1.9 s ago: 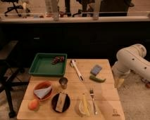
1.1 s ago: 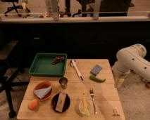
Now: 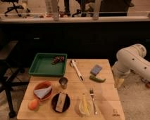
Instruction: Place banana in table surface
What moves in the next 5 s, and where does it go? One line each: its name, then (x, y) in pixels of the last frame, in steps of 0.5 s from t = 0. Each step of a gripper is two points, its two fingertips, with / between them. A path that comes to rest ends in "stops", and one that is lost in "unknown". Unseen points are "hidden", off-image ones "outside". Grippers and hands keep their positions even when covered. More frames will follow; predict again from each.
robot's right gripper: (116, 87)/(112, 70) (116, 87)/(112, 70) (111, 91)/(102, 73) (110, 95)/(95, 79) (109, 97)/(93, 83) (107, 99)/(91, 85) (95, 102)/(76, 93) (91, 104)/(72, 100) (92, 103)/(73, 98) (92, 103)/(74, 98) (87, 102)/(79, 100)

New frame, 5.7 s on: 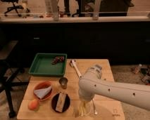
yellow banana: (83, 105) (83, 105) (84, 102) (88, 99) (96, 96) (98, 95) (98, 96) (101, 99) (105, 102) (108, 100) (110, 99)
robot's right gripper: (84, 101)/(83, 101) (84, 101)/(83, 100) (84, 98)/(83, 98) (88, 94)/(87, 94) (98, 91)/(97, 91) (100, 91)/(98, 90) (100, 91)/(98, 91) (103, 96)/(102, 95) (106, 98)/(105, 98) (109, 96)/(108, 96) (112, 95)/(111, 94)

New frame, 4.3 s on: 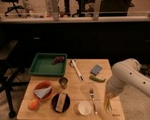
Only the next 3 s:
yellow banana: (107, 101) (110, 98) (111, 101) (111, 103) (111, 103) stops
robot's right gripper: (108, 97)/(107, 97) (111, 95)/(110, 94) (113, 96)/(112, 95) (113, 98)/(112, 97) (113, 98)/(112, 98) (113, 99)/(110, 98) (118, 101)/(105, 96)

